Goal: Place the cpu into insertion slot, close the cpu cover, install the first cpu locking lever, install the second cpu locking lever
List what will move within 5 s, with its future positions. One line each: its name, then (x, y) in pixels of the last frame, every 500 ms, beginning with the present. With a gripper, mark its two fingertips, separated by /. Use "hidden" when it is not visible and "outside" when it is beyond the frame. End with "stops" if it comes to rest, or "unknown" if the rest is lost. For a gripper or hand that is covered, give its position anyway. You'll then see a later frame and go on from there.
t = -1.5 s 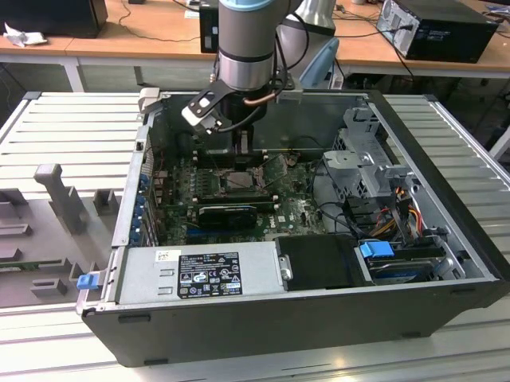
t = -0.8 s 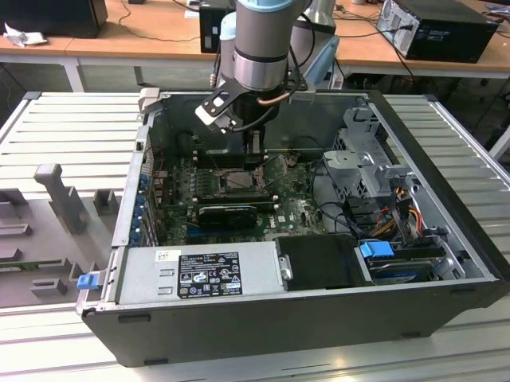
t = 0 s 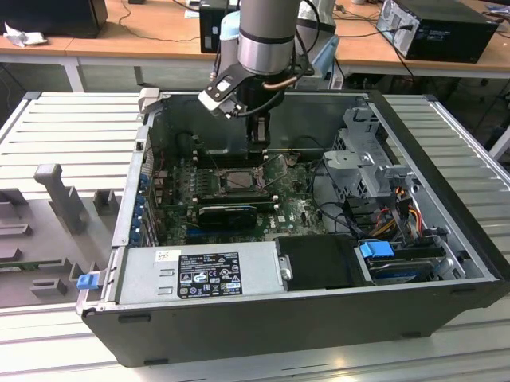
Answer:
gripper: (253, 160)/(253, 160) (253, 157)/(253, 156) (262, 156)/(262, 156) (269, 158)/(269, 158) (274, 161)/(274, 161) (292, 162)/(292, 162) (296, 164)/(296, 164) (295, 166)/(295, 166) (291, 166)/(291, 166) (285, 166)/(285, 166) (281, 166)/(281, 166)

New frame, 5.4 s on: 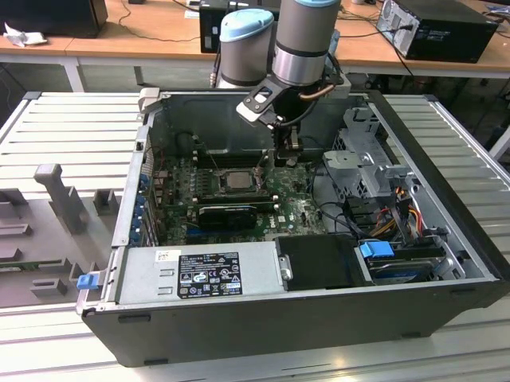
metal cpu cover: (265, 166) (263, 166) (261, 165) (258, 165) (246, 172) (240, 179) stops
gripper: (278, 166)/(278, 166) (275, 167)/(275, 166) (272, 167)/(271, 166) (268, 167)/(267, 166) (264, 167)/(264, 167) (263, 170)/(263, 170) (256, 172)/(256, 172) (250, 173)/(250, 172) (244, 173)/(244, 173) (241, 173)/(241, 173) (239, 173)/(239, 173)

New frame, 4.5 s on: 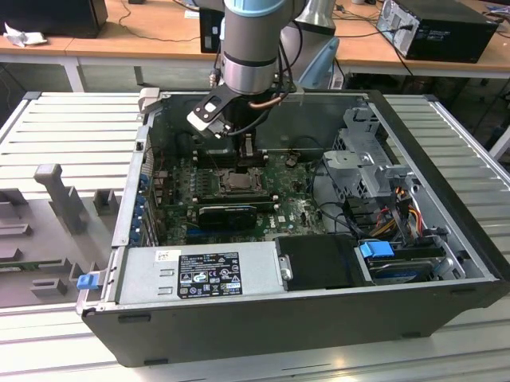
gripper: (241, 173)/(241, 173) (239, 173)/(239, 173) (239, 172)/(239, 172) (239, 170)/(239, 170) (239, 164)/(239, 163) (240, 160)/(240, 160) (240, 156)/(240, 156) (240, 151)/(240, 150) stops

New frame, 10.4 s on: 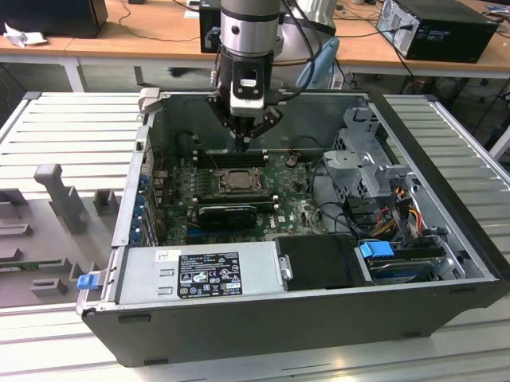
gripper: (241, 152)/(241, 152) (242, 152)/(241, 152) (242, 152)/(241, 152) (242, 152)/(242, 152) (242, 152)/(242, 152) (242, 152)/(242, 152) (242, 152)/(242, 152) (242, 152)/(242, 152) (243, 152)/(242, 152) (235, 152)/(235, 152) (227, 154)/(227, 154)

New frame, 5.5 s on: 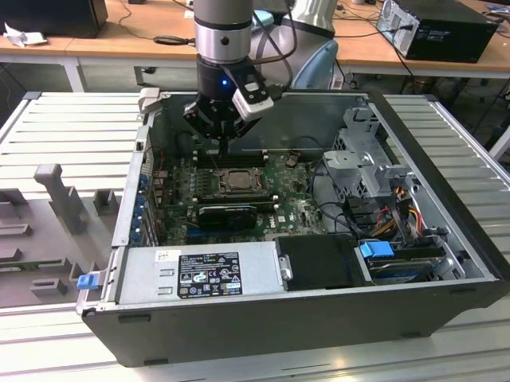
cpu locking lever: (212, 158) (212, 158) (212, 158) (212, 158) (212, 158) (215, 157) (224, 159) (235, 162) stops
gripper: (222, 156)/(221, 156) (209, 156)/(209, 156) (202, 158)/(202, 158) (199, 158)/(199, 158) (199, 153)/(199, 153) (206, 152)/(205, 152) (218, 151)/(218, 151) (229, 151)/(228, 151) (229, 152)/(229, 152) (229, 153)/(229, 153) (232, 157)/(232, 157)

